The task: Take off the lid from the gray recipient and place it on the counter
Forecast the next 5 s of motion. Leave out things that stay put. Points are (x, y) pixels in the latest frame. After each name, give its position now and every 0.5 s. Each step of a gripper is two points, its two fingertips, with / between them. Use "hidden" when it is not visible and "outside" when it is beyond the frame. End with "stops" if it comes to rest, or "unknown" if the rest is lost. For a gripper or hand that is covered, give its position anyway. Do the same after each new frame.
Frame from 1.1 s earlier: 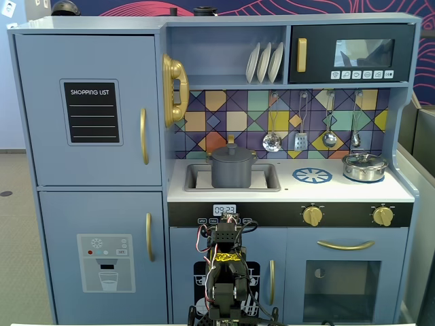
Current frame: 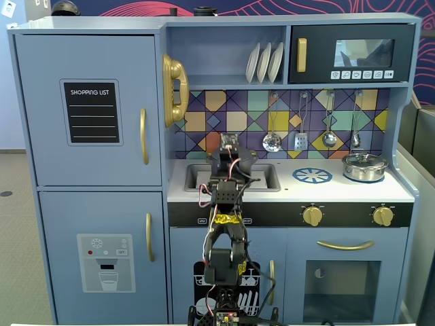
gray pot lid: (232, 153) (232, 153) (232, 153) (232, 153) (232, 153) (252, 149) (273, 145) (295, 157) (306, 173) (307, 183) (306, 183)
black robot gripper: (226, 158)/(233, 158) (226, 151)/(242, 151) (227, 149)/(243, 149) (227, 148)/(239, 148) (228, 147)/(235, 147) (248, 143)/(256, 143) (268, 139)/(276, 140) (290, 149)/(298, 151) (302, 164)/(309, 166) (303, 175)/(310, 177) (302, 175)/(309, 177)

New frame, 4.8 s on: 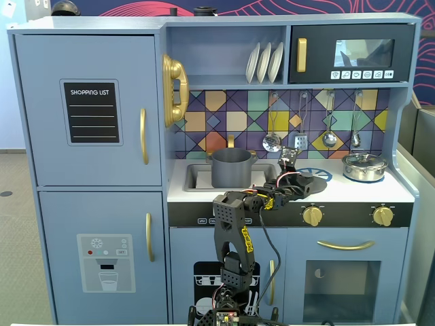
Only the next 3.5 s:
black robot gripper: (303, 175)/(310, 177) (301, 175)/(309, 177) (302, 176)/(317, 181) (274, 173)/(287, 176) (246, 169)/(257, 171) (231, 204)/(239, 205) (224, 231)/(230, 231) (224, 232)/(230, 232)

